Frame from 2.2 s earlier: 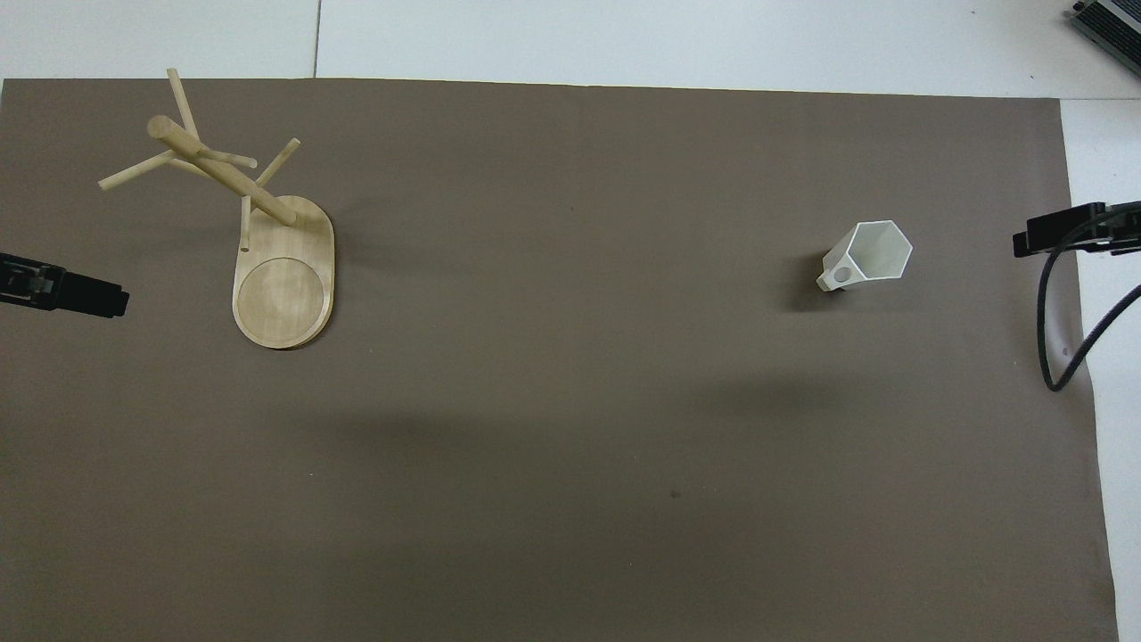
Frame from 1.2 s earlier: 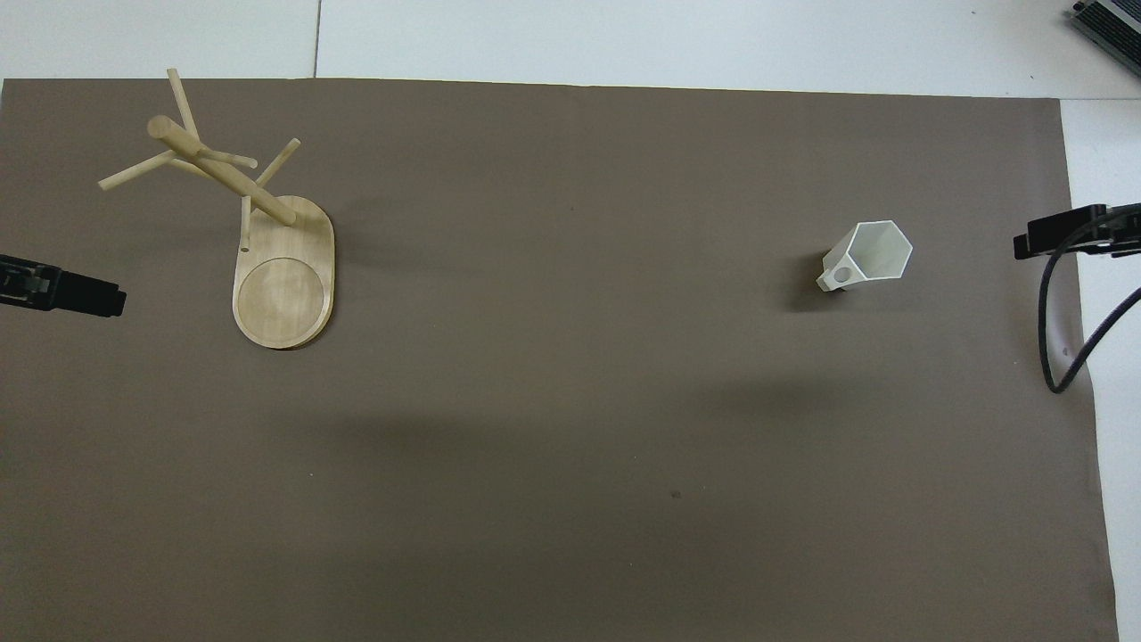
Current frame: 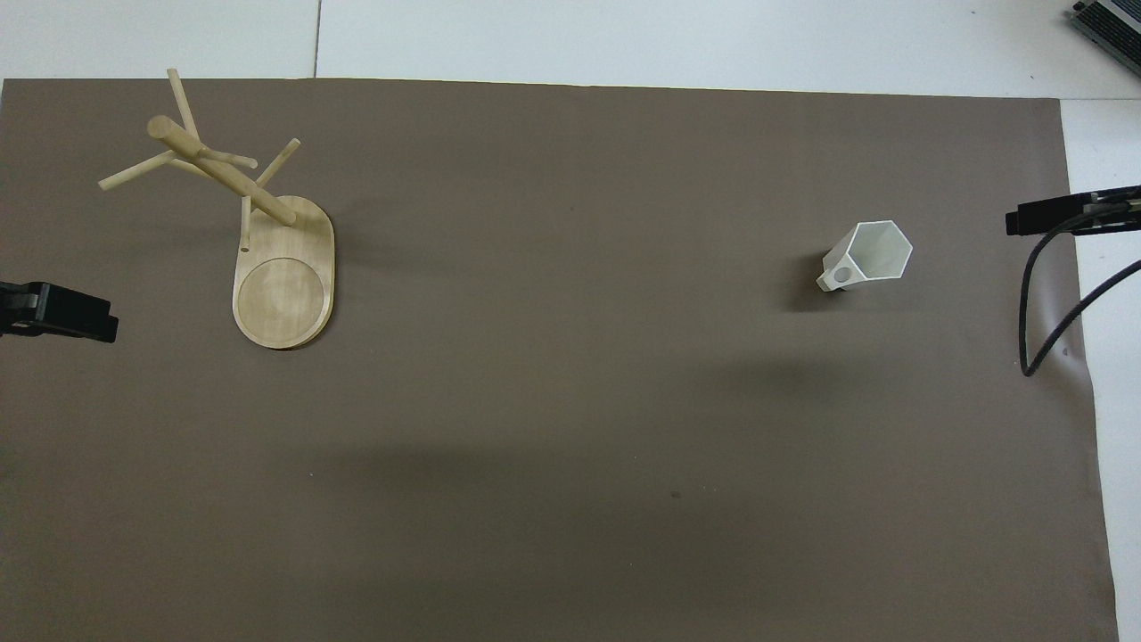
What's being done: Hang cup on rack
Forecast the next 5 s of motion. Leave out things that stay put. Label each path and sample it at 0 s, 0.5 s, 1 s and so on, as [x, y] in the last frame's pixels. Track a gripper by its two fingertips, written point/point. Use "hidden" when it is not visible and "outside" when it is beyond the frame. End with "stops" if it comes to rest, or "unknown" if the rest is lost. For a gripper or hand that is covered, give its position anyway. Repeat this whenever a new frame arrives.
white faceted cup: [868, 255] [868, 255] [868, 255] [868, 255] [868, 255] [868, 255] [866, 253] [862, 247] [862, 241] [872, 236] [866, 225]
robot's right gripper: [1102, 216]/[1013, 223] [1073, 229]/[989, 234] [997, 240]/[925, 245] [962, 229]/[894, 234] [932, 224]/[867, 230] [927, 228]/[863, 236] [911, 230]/[871, 235] [894, 232]/[884, 233] [892, 230]/[889, 230] [904, 224]/[901, 225] [919, 211]/[915, 211]

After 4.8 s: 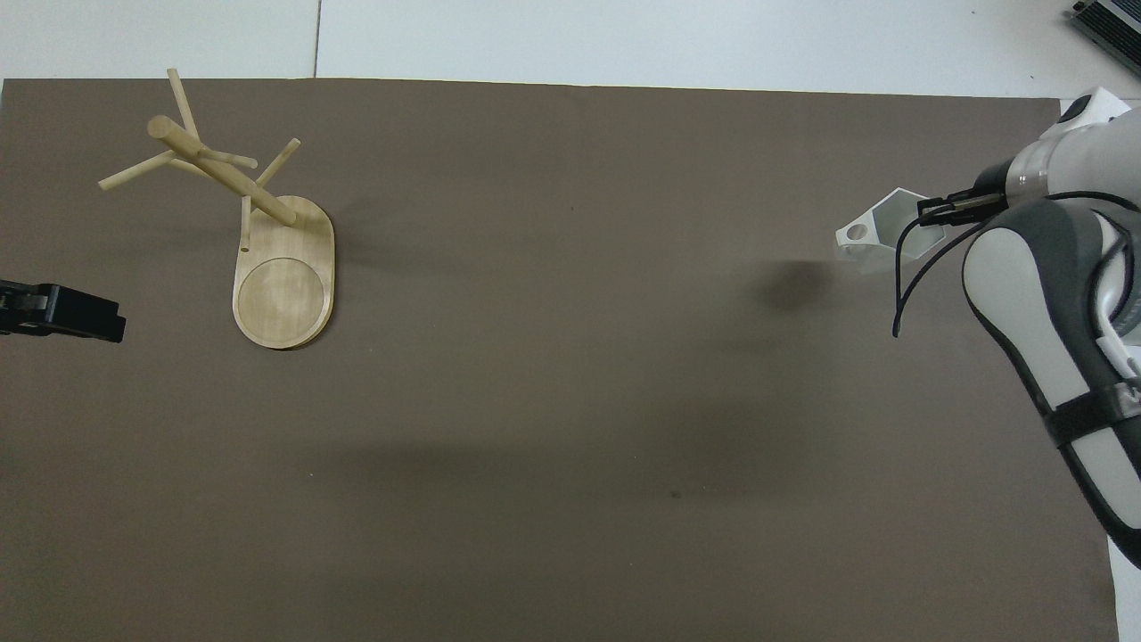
white faceted cup: [888, 225] [818, 224] [683, 201] [551, 234] [451, 302] [423, 351] [419, 369] [391, 381] [365, 381] [364, 375] [368, 365]
robot's left gripper: [110, 328]/[3, 322] [110, 328]/[2, 322] [94, 328]/outside [130, 335]/[37, 315] [222, 372]/[166, 322] [255, 388]/[214, 324] [270, 402]/[241, 322] [344, 436]/[321, 355] [364, 457]/[349, 369] [330, 473]/[324, 381] [323, 469]/[317, 376]
robot's right gripper: [926, 215]/[922, 216] [860, 208]/[856, 209] [729, 190]/[726, 190] [601, 224]/[598, 224] [509, 290]/[505, 289] [482, 338]/[478, 338] [483, 351]/[479, 350] [451, 365]/[447, 364] [424, 371]/[419, 370] [425, 357]/[421, 357] [427, 349]/[423, 349]

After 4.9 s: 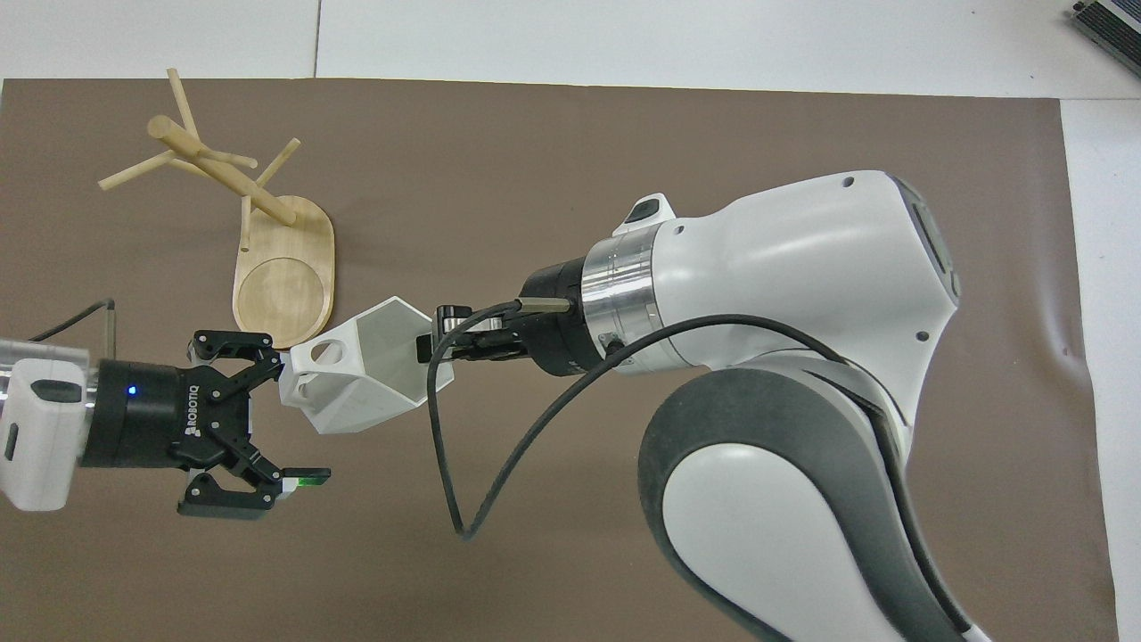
white faceted cup: [367, 366] [370, 363] [373, 362] [376, 364] [378, 362] [380, 362] [371, 357] [351, 339] [328, 306] [315, 259] [307, 203]
robot's left gripper: [324, 471]/[318, 378] [315, 457]/[307, 363] [326, 438]/[312, 346] [352, 438]/[337, 344] [367, 422]/[356, 356] [370, 424]/[357, 359] [365, 421]/[351, 358] [337, 395]/[311, 344] [323, 355]/[280, 326] [328, 310]/[280, 290] [328, 244]/[279, 232]
robot's right gripper: [426, 351]/[422, 350] [429, 347]/[424, 347] [433, 346]/[429, 346] [435, 347]/[430, 347] [437, 347]/[432, 347] [438, 346]/[433, 346] [461, 345]/[412, 342] [526, 279]/[447, 272] [724, 198]/[650, 191] [952, 195]/[873, 194] [1076, 217]/[990, 221]

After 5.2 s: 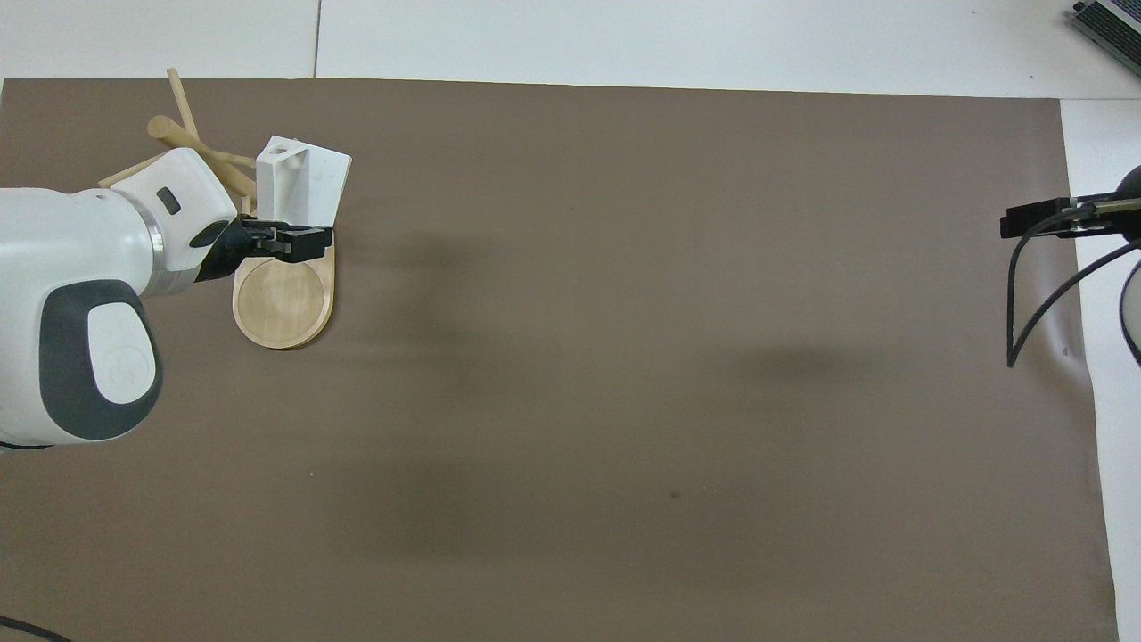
white faceted cup: [301, 185] [289, 182] [283, 182] [265, 178] stops
robot's left gripper: [325, 232]/[277, 223] [316, 225]/[271, 223] [314, 218]/[273, 223] [306, 210]/[271, 222] [290, 205]/[254, 220] [283, 220]/[224, 225] [240, 272]/[165, 257] [244, 324]/[157, 315] [225, 328]/[127, 319] [202, 316]/[101, 309] [180, 314]/[78, 310]
robot's right gripper: [1097, 222]/[1008, 227] [1131, 253]/[1038, 256] outside/[1048, 268] stops

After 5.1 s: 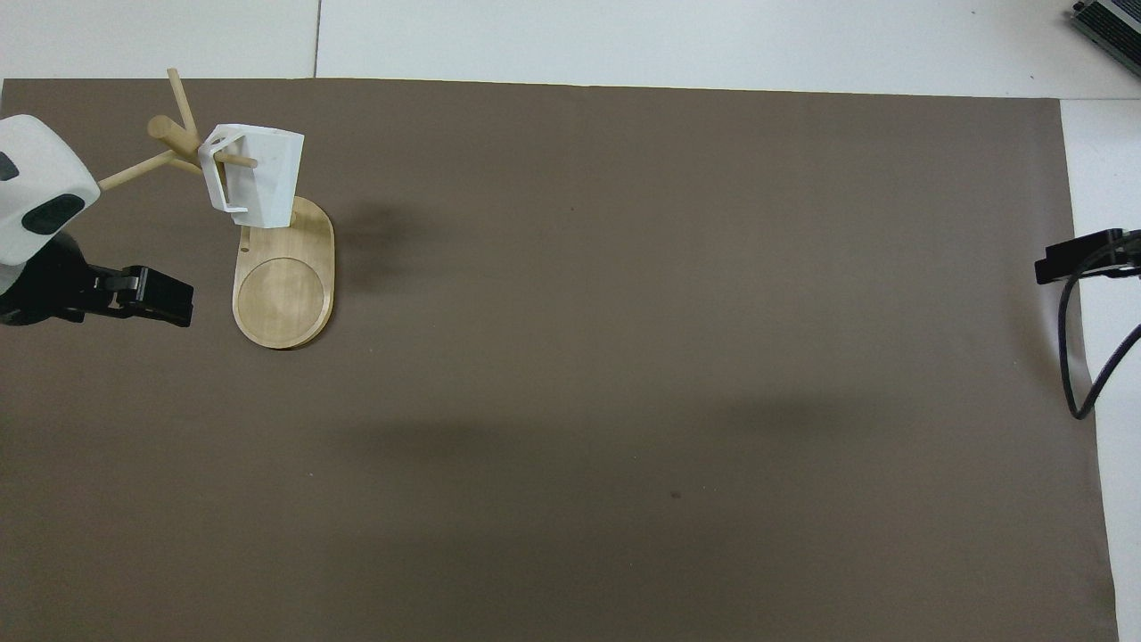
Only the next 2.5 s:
robot's left gripper: [180, 314]/[78, 310] [137, 309]/[31, 311] [120, 310]/[13, 313] [115, 309]/[9, 312] [109, 311]/[4, 306] [106, 308]/outside

